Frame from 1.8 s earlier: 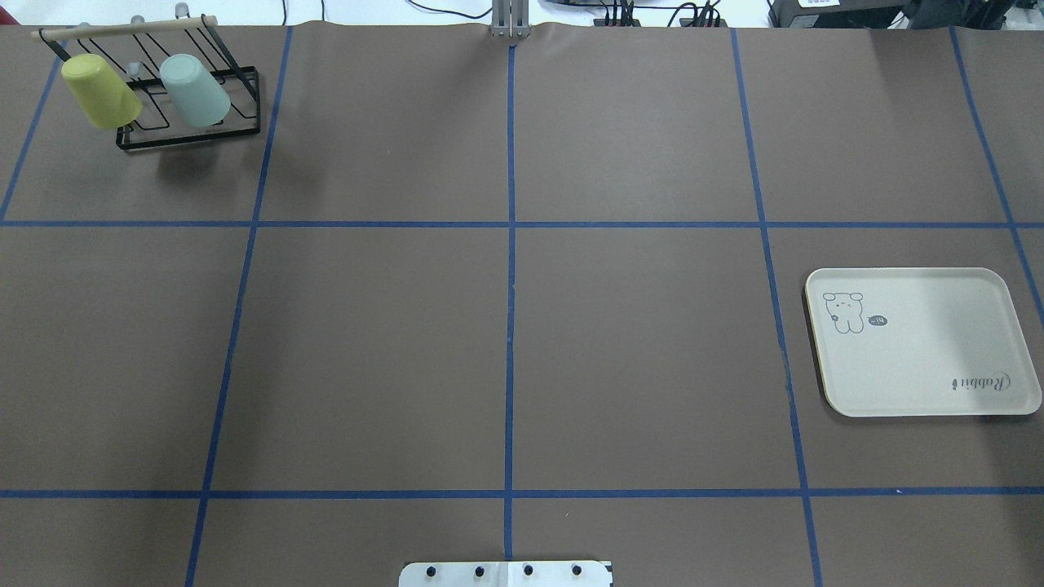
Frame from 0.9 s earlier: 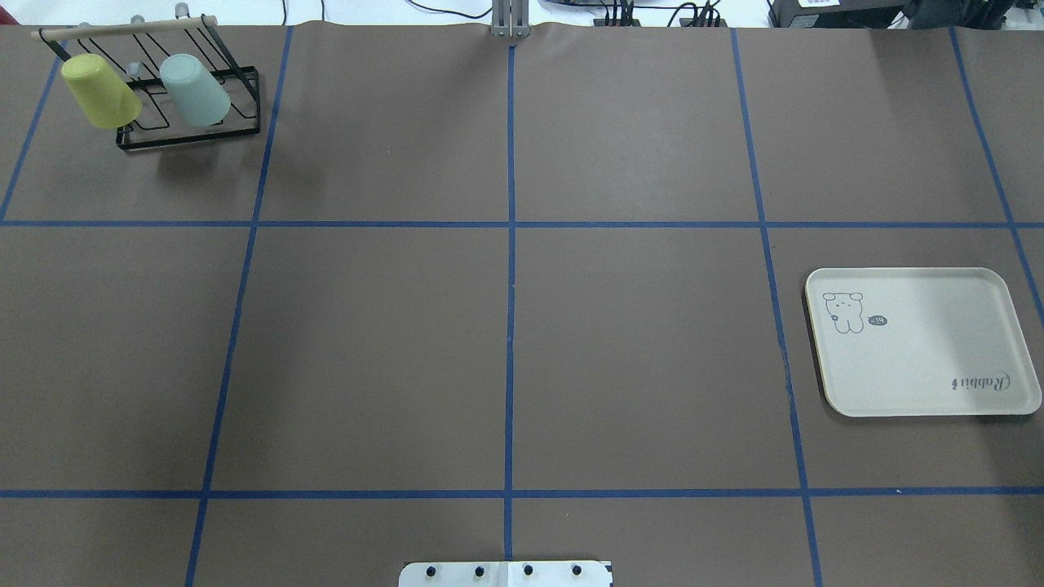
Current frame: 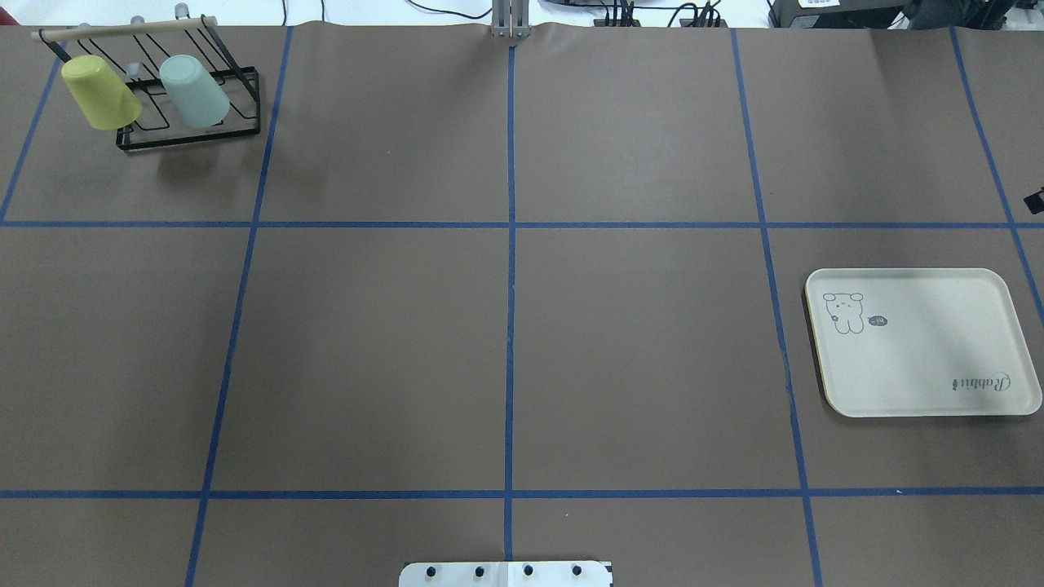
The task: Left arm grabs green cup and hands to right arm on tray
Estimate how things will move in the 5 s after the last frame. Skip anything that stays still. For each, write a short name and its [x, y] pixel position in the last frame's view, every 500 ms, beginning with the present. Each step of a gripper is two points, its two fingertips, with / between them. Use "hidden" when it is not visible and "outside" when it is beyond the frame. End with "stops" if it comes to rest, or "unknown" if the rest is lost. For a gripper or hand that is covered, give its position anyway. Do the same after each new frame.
pale green cup: [194, 90] [194, 90] [194, 90] [194, 90] [194, 90] [196, 89] [199, 83] [190, 68] [174, 46] [158, 24] [211, 55]
robot's left gripper: outside [19, 57]/[80, 69] [114, 54]/[178, 66] [155, 63]/[216, 74] [162, 70]/[222, 82] [166, 74]/[220, 85] [172, 74]/[215, 83] [162, 51]/[205, 59] [131, 10]/[176, 14] [114, 6]/[160, 3] [162, 39]/[206, 27]
robot's right gripper: [1025, 203]/outside [943, 191]/[1000, 167] [930, 193]/[986, 169] [928, 194]/[984, 170] [928, 194]/[984, 171] [928, 194]/[983, 171] [928, 194]/[984, 170] [928, 194]/[984, 170] [925, 195]/[981, 172] [882, 193]/[938, 173] [810, 176]/[867, 169]

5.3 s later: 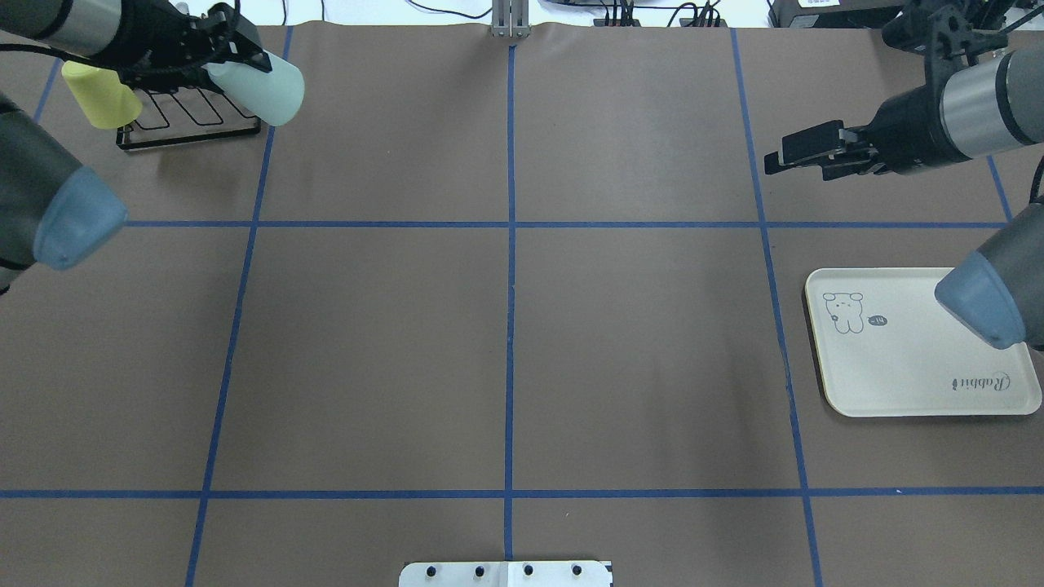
pale green cup: [256, 85] [351, 146] [433, 199] [474, 225] [490, 220] [496, 222] [501, 232] [505, 242] [508, 249] stops
robot's left gripper: [224, 82]/[266, 64] [325, 142]/[362, 114] [405, 206]/[436, 172] [439, 237]/[468, 195] [457, 239]/[479, 182] [462, 241]/[481, 180] [466, 254]/[486, 192] [469, 264]/[490, 204] [473, 271]/[494, 211] stops
robot's right gripper: [768, 166]/[821, 171] [716, 157]/[757, 182] [704, 139]/[726, 178] [693, 165]/[687, 205] [664, 218]/[642, 255] [625, 239]/[601, 276] [609, 210]/[584, 253] [585, 177]/[564, 227] [578, 164]/[558, 216] [569, 172]/[552, 221] [556, 188]/[542, 232]

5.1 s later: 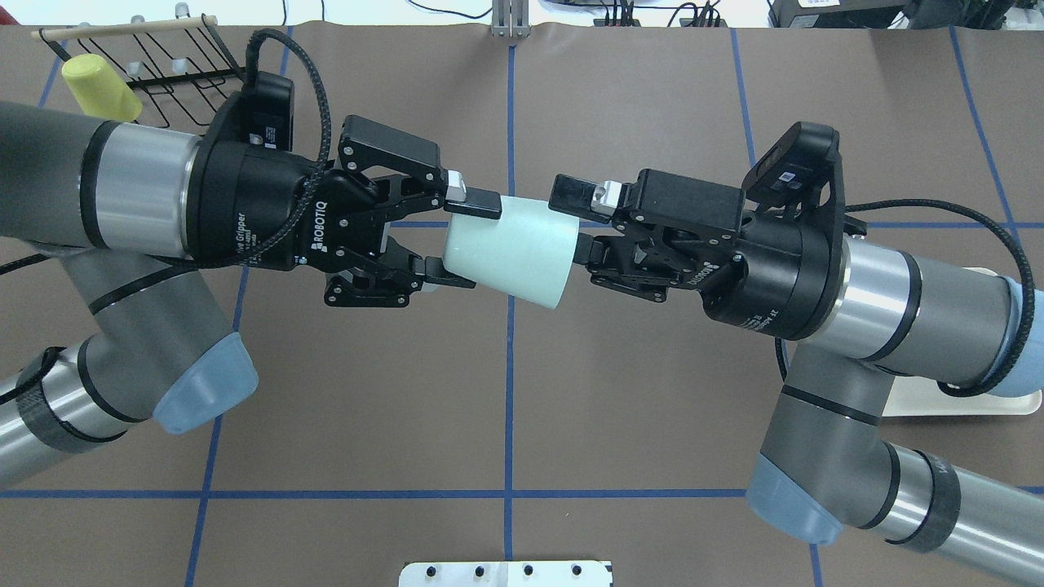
pale green cup: [512, 249] [512, 251] [512, 252] [515, 261] [521, 261] [566, 251] [641, 234] [719, 215] [797, 196] [872, 216] [933, 241]
robot's left gripper: [477, 272]/[498, 211] [477, 272]/[498, 211] [477, 272]/[498, 211] [469, 278]/[495, 203] [462, 283]/[492, 198] [457, 279]/[486, 193] [448, 284]/[478, 205] [405, 282]/[444, 230] [363, 263]/[413, 232] [281, 254]/[340, 242] [117, 239]/[178, 247]
robot's right gripper: [549, 192]/[538, 234] [523, 209]/[521, 241] [514, 226]/[514, 240] [515, 243]/[515, 245] [520, 243]/[520, 246] [565, 232]/[565, 234] [630, 208]/[630, 210] [703, 171]/[705, 173] [783, 179]/[785, 181] [852, 207]/[855, 208] [910, 240]/[912, 240]

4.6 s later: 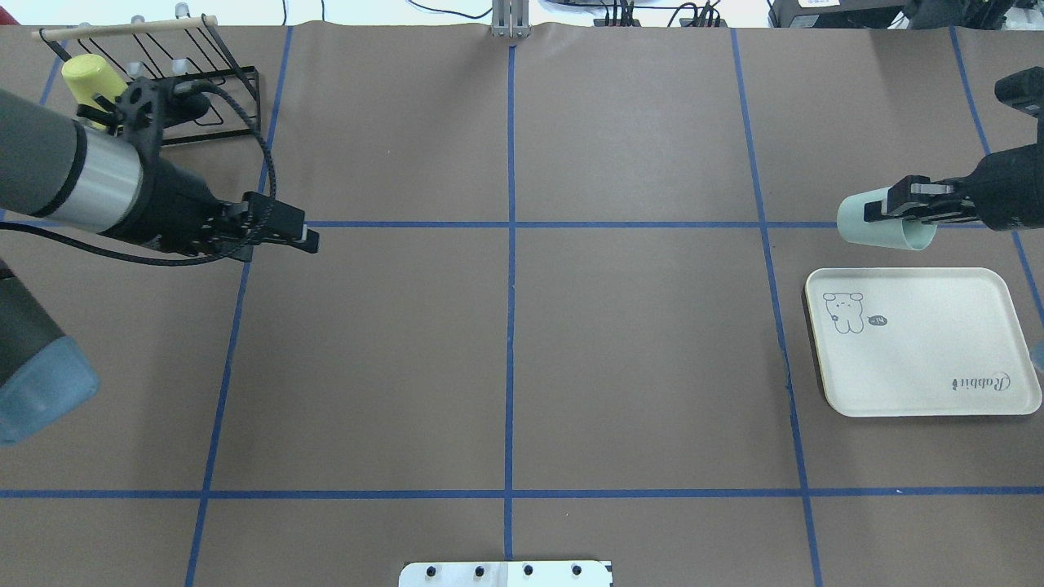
pale green cup: [886, 220] [940, 249] [972, 287] [963, 313] [942, 318] [927, 319] [918, 317] stops
robot's left gripper: [254, 251]/[314, 243] [83, 237]/[146, 249] outside/[4, 257] outside outside outside outside outside outside outside outside
robot's right gripper: [864, 212]/[866, 213] [920, 248]/[922, 248] [945, 297]/[948, 296] [929, 315]/[932, 314] [906, 318]/[909, 317] [903, 323]/[906, 322] [889, 320]/[904, 317] [883, 299]/[942, 285] [967, 253]/[1034, 233] outside outside

